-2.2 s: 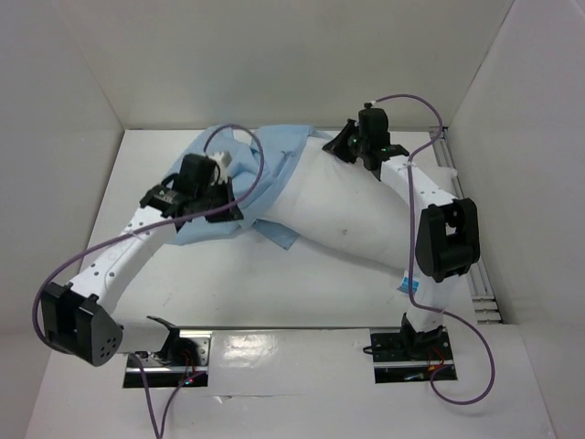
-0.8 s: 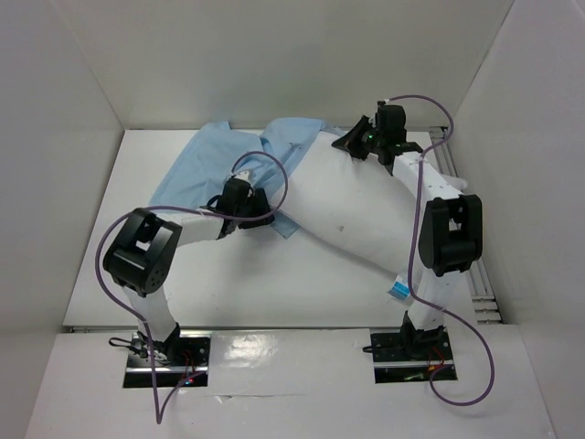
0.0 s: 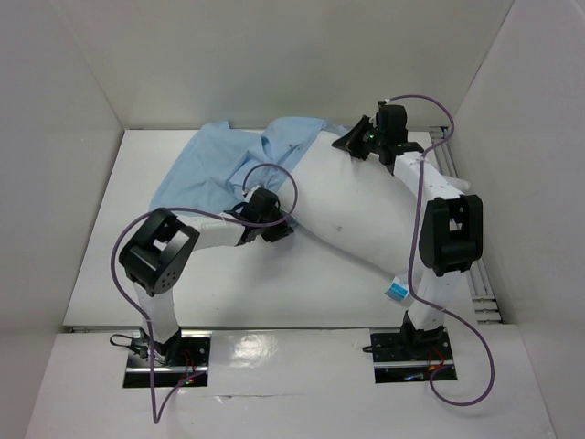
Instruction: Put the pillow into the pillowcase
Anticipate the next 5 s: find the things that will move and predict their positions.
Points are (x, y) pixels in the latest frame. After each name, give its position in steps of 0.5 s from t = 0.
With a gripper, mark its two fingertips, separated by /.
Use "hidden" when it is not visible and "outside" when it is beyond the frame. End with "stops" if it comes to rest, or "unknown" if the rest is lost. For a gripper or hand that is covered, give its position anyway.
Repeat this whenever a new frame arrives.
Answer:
white pillow: (365, 198) (365, 198) (365, 198) (365, 198) (365, 198) (356, 181) (337, 182) (334, 185) (340, 190) (340, 190) (356, 161)
light blue pillowcase: (229, 172) (229, 174) (229, 174) (229, 172) (229, 172) (226, 167) (217, 178) (223, 188) (234, 197) (229, 196) (239, 194)
robot's left gripper: (286, 233)/(291, 230) (269, 237)/(269, 237) (264, 248)/(281, 239) (276, 235)/(290, 227) (280, 227)/(280, 227) (284, 211)/(284, 211) (308, 209)/(308, 209) (289, 245)/(309, 247) (242, 211)/(266, 211) (231, 225)/(237, 225) (295, 156)/(295, 156)
robot's right gripper: (334, 144)/(334, 144) (336, 145)/(336, 145) (332, 138)/(346, 151) (318, 152)/(349, 150) (321, 187)/(351, 177) (325, 162)/(325, 162) (320, 145)/(320, 145) (313, 171)/(313, 171) (313, 177)/(313, 177) (313, 176)/(313, 176) (330, 131)/(330, 131)

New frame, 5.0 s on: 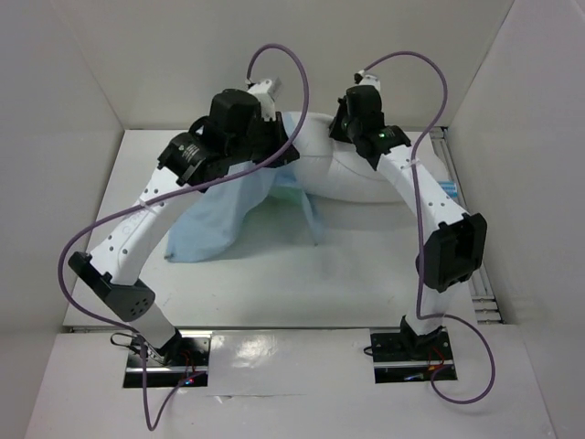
white pillow: (356, 159) (328, 194) (324, 194) (323, 194) (323, 193) (326, 191) (343, 219) (346, 222) (346, 222) (346, 221) (346, 216)
light blue pillowcase: (239, 194) (231, 236) (227, 234) (226, 234) (225, 226) (228, 184) (238, 180) (230, 177) stops
robot's left gripper: (299, 155)/(299, 155) (281, 230)/(306, 231) (239, 166)/(263, 160) (240, 173)/(242, 172) (243, 160)/(243, 160) (299, 129)/(299, 129) (280, 142)/(301, 137) (224, 190)/(239, 186) (227, 234)/(250, 232) (232, 217)/(235, 217) (259, 211)/(259, 211)
robot's right gripper: (331, 127)/(331, 127) (308, 211)/(308, 211) (310, 209)/(310, 209) (309, 209)/(309, 209) (309, 205)/(309, 205) (300, 182)/(300, 182) (285, 199)/(310, 197) (286, 187)/(319, 179) (290, 209)/(322, 200) (298, 211)/(330, 203) (306, 223)/(308, 222)

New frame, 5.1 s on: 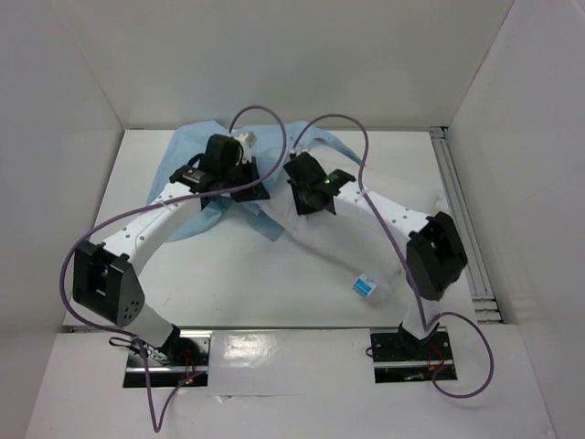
white pillow: (346, 215) (317, 168) (281, 202) (266, 199) (267, 203) (268, 221) (267, 223) (271, 219) (276, 217) stops
light blue pillowcase: (232, 177) (226, 195) (203, 240) (197, 232) (199, 229) (201, 207) (208, 201) (212, 197) (202, 204) (202, 202) (201, 198)
robot's left gripper: (269, 196)/(269, 196) (288, 175)/(288, 175) (270, 179)/(282, 176) (206, 164)/(228, 152) (228, 169)/(228, 169) (248, 159)/(248, 159) (253, 154)/(253, 154) (321, 155)/(321, 155) (312, 152)/(322, 150) (208, 193)/(224, 189) (186, 280)/(204, 269)
robot's right gripper: (304, 207)/(304, 207) (303, 168)/(303, 168) (271, 204)/(300, 200) (314, 112)/(343, 117) (326, 169)/(326, 169) (331, 222)/(331, 222) (332, 223)/(332, 223) (320, 188)/(320, 188) (341, 206)/(341, 206) (321, 175)/(354, 172) (267, 218)/(295, 198)

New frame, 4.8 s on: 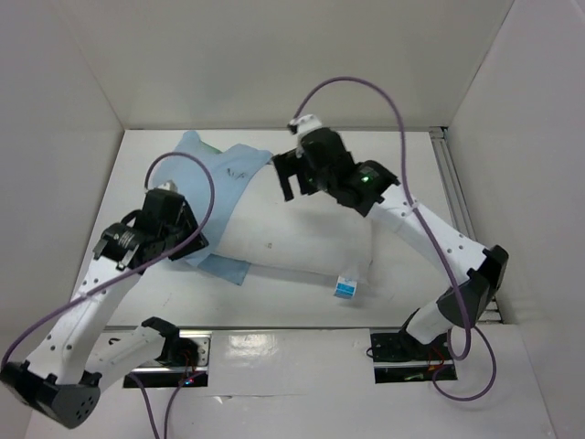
white pillow: (280, 218) (280, 218) (280, 218) (284, 213) (287, 212) (286, 205) (295, 126) (272, 207) (271, 212) stops
light blue pillowcase: (201, 198) (201, 198) (199, 198) (205, 187) (209, 185) (210, 184) (218, 167) (202, 230) (197, 238) stops
robot's left gripper: (193, 247)/(208, 241) (188, 288)/(209, 272) (193, 277)/(210, 261) (205, 249)/(212, 242) (213, 236)/(213, 236) (221, 227)/(221, 227) (254, 124)/(254, 124) (282, 262)/(299, 257) (242, 160)/(263, 156) (208, 184)/(233, 180) (205, 182)/(205, 182)
robot's right gripper: (282, 184)/(314, 170) (269, 218)/(297, 199) (277, 219)/(305, 200) (294, 224)/(322, 207) (293, 228)/(321, 211) (291, 224)/(291, 224) (308, 98)/(308, 98) (293, 211)/(293, 211) (282, 186)/(311, 182) (341, 162)/(372, 167) (328, 194)/(350, 199)

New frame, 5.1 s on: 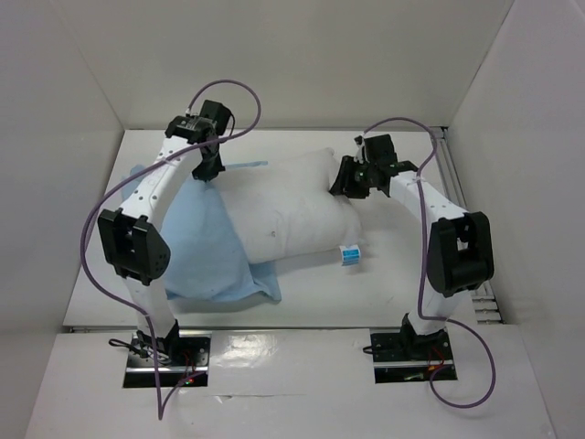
white pillow: (271, 212) (285, 166) (290, 219) (291, 207) (291, 192) (291, 181) (296, 177) (298, 173) (309, 122) (260, 187) (249, 230)
light blue pillowcase: (197, 238) (217, 207) (233, 210) (247, 184) (261, 156) (271, 137) (272, 137) (274, 137) (277, 136) (183, 189) (174, 245)
robot's left gripper: (207, 179)/(207, 179) (273, 138)/(273, 138) (328, 173)/(328, 173) (320, 143)/(324, 143) (273, 171)/(275, 171) (221, 253)/(246, 242) (238, 220)/(256, 210) (256, 206)/(256, 206) (279, 124)/(279, 124) (284, 223)/(284, 223) (264, 188)/(266, 189)
robot's right gripper: (329, 193)/(339, 195) (336, 127)/(336, 127) (322, 212)/(322, 212) (323, 216)/(323, 216) (311, 215)/(311, 215) (329, 210)/(329, 210) (335, 200)/(335, 200) (336, 198)/(336, 198) (330, 94)/(330, 94) (313, 190)/(313, 190) (305, 230)/(317, 231)

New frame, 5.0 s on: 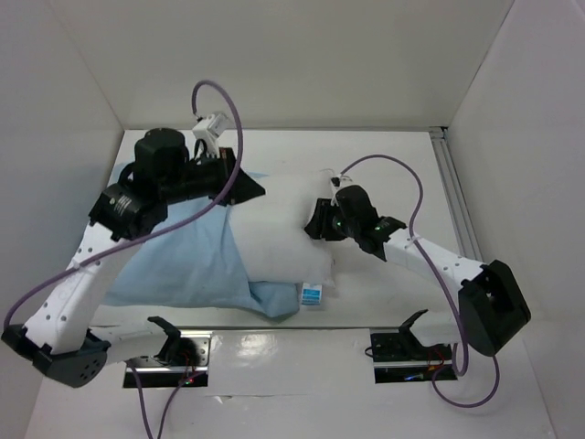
white pillow: (249, 230) (249, 230) (249, 230) (276, 172) (258, 222) (288, 199) (289, 193) (294, 200) (295, 189) (297, 161) (302, 160)
light blue pillowcase: (174, 245) (170, 243) (170, 243) (203, 201) (188, 219) (263, 168) (272, 161) (273, 161) (276, 159) (283, 154) (292, 170)
robot's left gripper: (264, 188)/(266, 188) (233, 166)/(261, 166) (238, 174)/(238, 174) (281, 126)/(281, 126) (331, 166)/(331, 166) (354, 155)/(357, 154) (270, 154)/(270, 154) (227, 258)/(251, 250) (245, 253)/(259, 248) (263, 229)/(263, 229) (279, 157)/(279, 157)
robot's right gripper: (305, 230)/(318, 231) (322, 187)/(348, 192) (303, 212)/(320, 219) (309, 141)/(309, 141) (300, 213)/(300, 213) (328, 223)/(328, 223) (320, 209)/(345, 219) (331, 216)/(360, 224) (317, 247)/(343, 256) (300, 221)/(300, 221) (291, 139)/(291, 139)

